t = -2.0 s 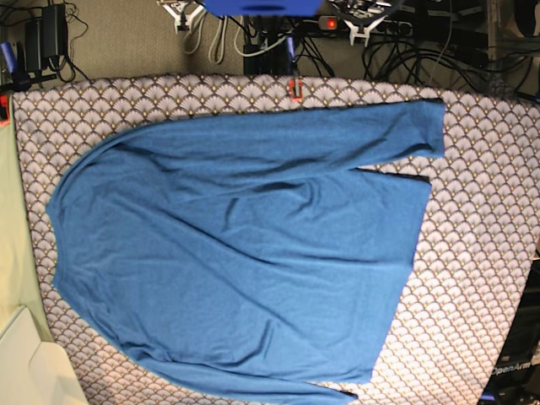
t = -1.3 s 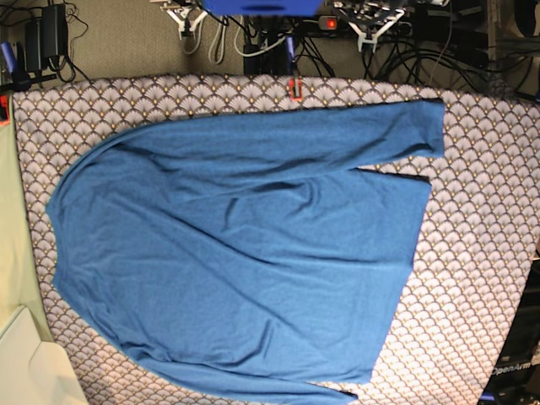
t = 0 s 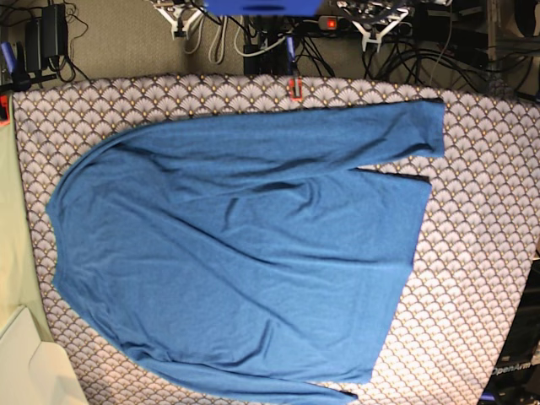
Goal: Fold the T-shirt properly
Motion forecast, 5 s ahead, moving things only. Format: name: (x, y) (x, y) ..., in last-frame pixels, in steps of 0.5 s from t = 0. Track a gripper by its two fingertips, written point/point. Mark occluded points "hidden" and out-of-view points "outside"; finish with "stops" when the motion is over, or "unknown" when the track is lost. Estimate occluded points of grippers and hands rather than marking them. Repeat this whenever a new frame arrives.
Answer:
robot's left gripper: (364, 13)/(363, 13) (373, 10)/(372, 9) (377, 3)/(376, 3) (401, 28)/(399, 28) (404, 48)/(403, 48) (458, 67)/(428, 67) (465, 102)/(439, 109) (452, 101)/(429, 111) (446, 107)/(423, 117) (443, 108)/(421, 119) (433, 111)/(429, 113)
robot's right gripper: outside outside outside (169, 14)/(168, 14) (159, 37)/(159, 37) (137, 81)/(120, 84) (136, 118)/(116, 121) stops

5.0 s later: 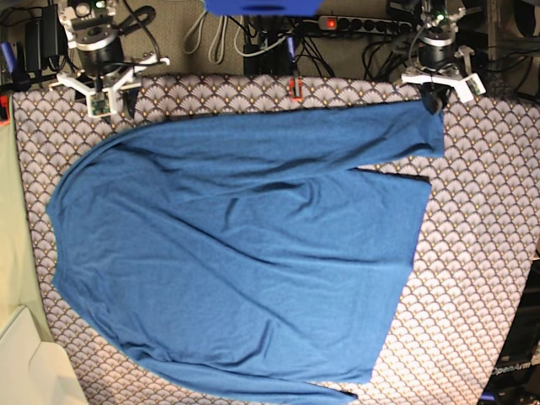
robot's left gripper: (433, 111)/(429, 113) (424, 117)/(423, 117) (423, 129)/(422, 130) (424, 132)/(423, 133) (425, 133)/(424, 133) (431, 143)/(429, 143) (431, 143)/(429, 143) (431, 142)/(429, 143) (431, 142)/(429, 143) (433, 153)/(432, 153) (439, 190)/(438, 190)
robot's right gripper: (133, 116)/(114, 120) (133, 116)/(114, 120) (126, 136)/(107, 139) (124, 141)/(94, 146) (106, 133)/(79, 140) (123, 143)/(95, 147) (120, 150)/(91, 151) (124, 144)/(97, 145) (128, 142)/(121, 143) (123, 147)/(122, 147) (113, 149)/(111, 149)

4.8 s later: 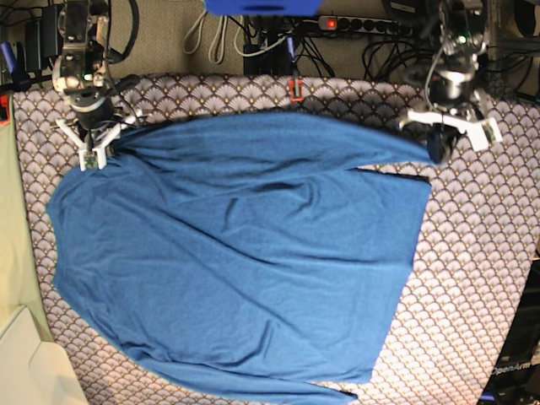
blue long-sleeved T-shirt: (236, 251) (235, 254) (234, 257) (233, 259) (233, 259) (233, 259) (233, 259) (233, 259) (233, 260) (234, 264) (235, 268)
robot's left gripper: (435, 163)/(433, 164) (432, 201)/(431, 201) (442, 220)/(441, 221) (441, 210)/(440, 211) (441, 209)/(440, 210) (441, 208)/(440, 209) (441, 208)/(439, 209) (441, 208)/(439, 209) (441, 210)/(440, 211) (442, 228)/(440, 229) (441, 235)/(440, 236)
robot's right gripper: (114, 150)/(113, 150) (110, 162)/(109, 162) (105, 185)/(103, 186) (106, 169)/(104, 169) (120, 167)/(93, 170) (125, 160)/(95, 163) (126, 159)/(98, 162) (113, 160)/(111, 160) (110, 174)/(108, 174) (106, 203)/(104, 203) (103, 230)/(101, 230)

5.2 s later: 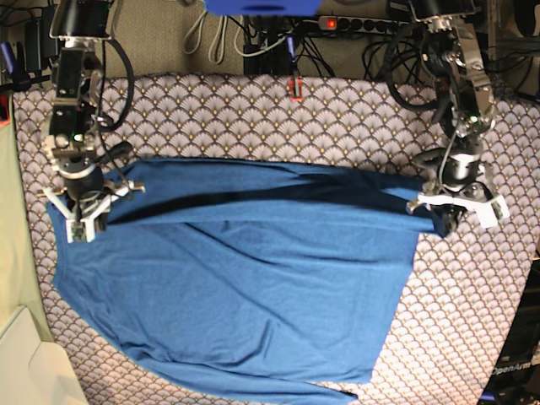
robot's left gripper: (441, 235)/(439, 235) (435, 230)/(434, 231) (438, 232)/(431, 236) (429, 232)/(413, 240) (435, 224)/(409, 237) (446, 216)/(420, 227) (449, 196)/(424, 206) (437, 188)/(413, 200) (419, 195)/(394, 205) (417, 204)/(393, 215) (417, 206)/(392, 217)
robot's right gripper: (105, 227)/(103, 227) (117, 240)/(115, 240) (107, 243)/(105, 243) (109, 240)/(107, 240) (120, 226)/(99, 227) (99, 229)/(69, 230) (87, 221)/(58, 220) stops

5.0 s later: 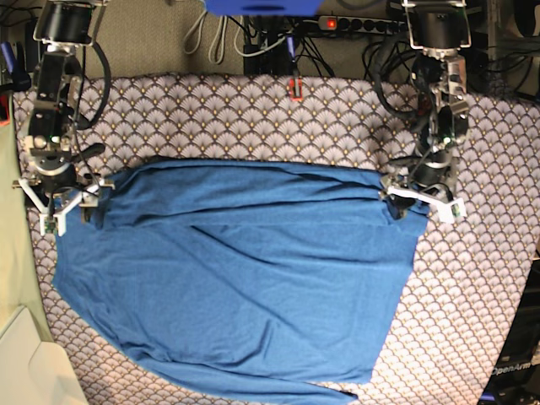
robot's left gripper: (417, 206)/(392, 217) (405, 208)/(403, 209) (411, 209)/(409, 210) (416, 210)/(414, 211) stops
robot's right gripper: (88, 219)/(59, 218) (90, 212)/(61, 211) (92, 199)/(64, 198) (96, 194)/(67, 194) (107, 187)/(79, 188) (108, 191)/(80, 191) (111, 188)/(82, 189) (116, 182)/(87, 183) (122, 174)/(93, 177) (146, 162)/(116, 169) (154, 161)/(125, 172)

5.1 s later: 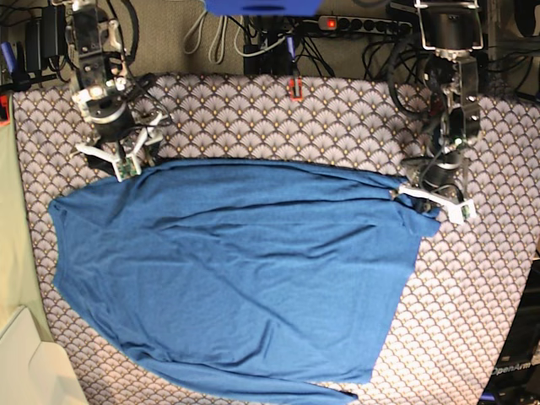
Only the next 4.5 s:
blue long-sleeved T-shirt: (236, 269) (236, 270) (236, 270) (234, 277) (233, 279) (231, 289) (229, 295) (229, 297) stops
robot's left gripper: (417, 211)/(415, 212) (417, 211)/(415, 212) (417, 212)/(415, 213) (420, 231)/(418, 232) (420, 231)/(418, 232) (424, 256)/(422, 256) (423, 264)/(421, 265) (403, 279)/(401, 280) (405, 292)/(403, 293) (404, 298)/(402, 299)
robot's right gripper: (154, 163)/(125, 174) (155, 173)/(126, 184) (146, 176)/(135, 180) (135, 176)/(132, 177) (133, 190)/(130, 191) (127, 219)/(124, 220) (135, 229)/(132, 230) (129, 249)/(126, 250) (143, 253)/(141, 255) (136, 258)/(134, 260)

